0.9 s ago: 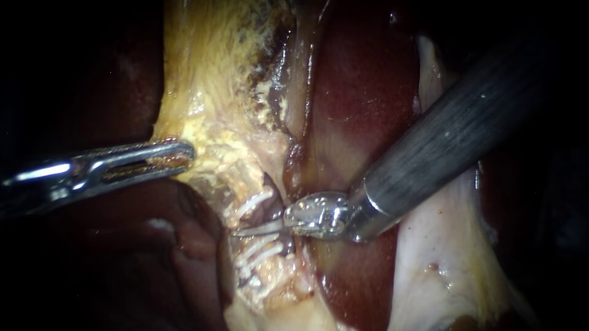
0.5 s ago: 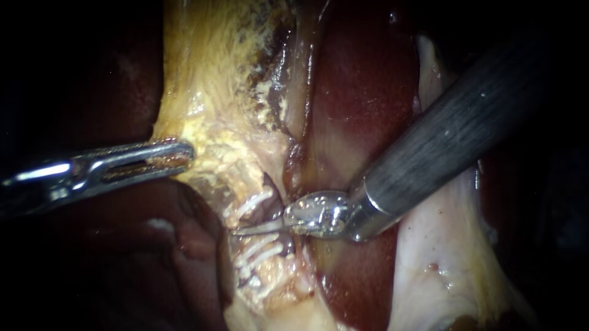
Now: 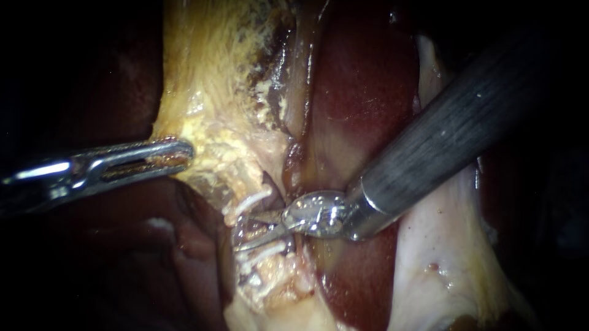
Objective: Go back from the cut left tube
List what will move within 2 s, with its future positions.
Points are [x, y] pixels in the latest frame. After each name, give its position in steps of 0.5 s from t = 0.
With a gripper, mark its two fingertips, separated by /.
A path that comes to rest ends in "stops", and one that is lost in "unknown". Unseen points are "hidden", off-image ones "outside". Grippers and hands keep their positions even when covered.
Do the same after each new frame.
yellow gallbladder: [225, 92] [225, 90] [226, 90] [245, 88] [265, 86]
left gripper: [191, 145]/[188, 165] [189, 141]/[186, 161] [190, 139]/[187, 158] [214, 134]/[211, 153] [246, 123]/[243, 141]
right gripper: [242, 217]/[235, 250] [240, 234]/[249, 276] [297, 209]/[312, 256] [336, 166]/[350, 216] [335, 165]/[347, 216]

